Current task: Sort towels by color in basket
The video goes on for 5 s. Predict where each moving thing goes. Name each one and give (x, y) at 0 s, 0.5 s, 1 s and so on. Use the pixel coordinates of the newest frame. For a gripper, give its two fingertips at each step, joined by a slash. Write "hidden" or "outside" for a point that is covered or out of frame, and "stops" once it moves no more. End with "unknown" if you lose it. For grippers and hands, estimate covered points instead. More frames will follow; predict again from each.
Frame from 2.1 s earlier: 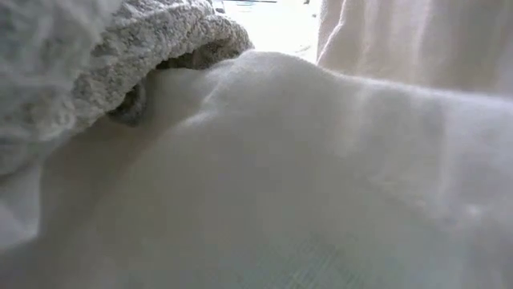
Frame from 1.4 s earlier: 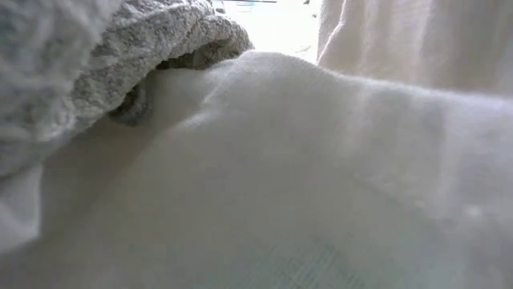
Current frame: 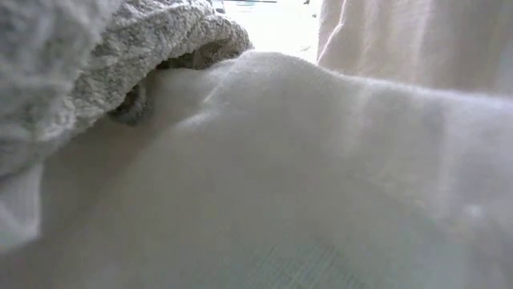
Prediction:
gray fluffy towel: (88, 64) (88, 64) (88, 64) (88, 64) (88, 64) (88, 64) (89, 64) (86, 51) hidden hidden hidden
white towel: (293, 166) (293, 166) (293, 166) (293, 166) (293, 166) (293, 166) (293, 166) (283, 165) (271, 161) (262, 155) (258, 153)
black gripper: outside outside outside outside outside (305, 43)/(337, 40) (197, 55)/(247, 64) (179, 57)/(227, 69) (205, 55)/(241, 64) (245, 47)/(261, 49) outside

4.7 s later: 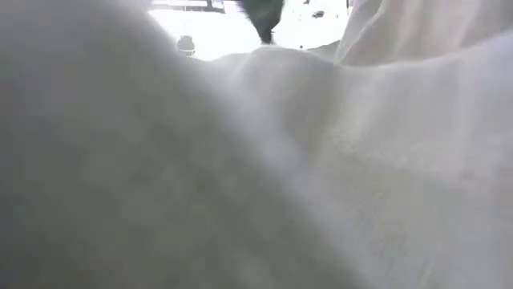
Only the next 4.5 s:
black gripper: (264, 43)/(271, 43) outside outside outside outside outside outside outside outside (270, 54)/(329, 46)

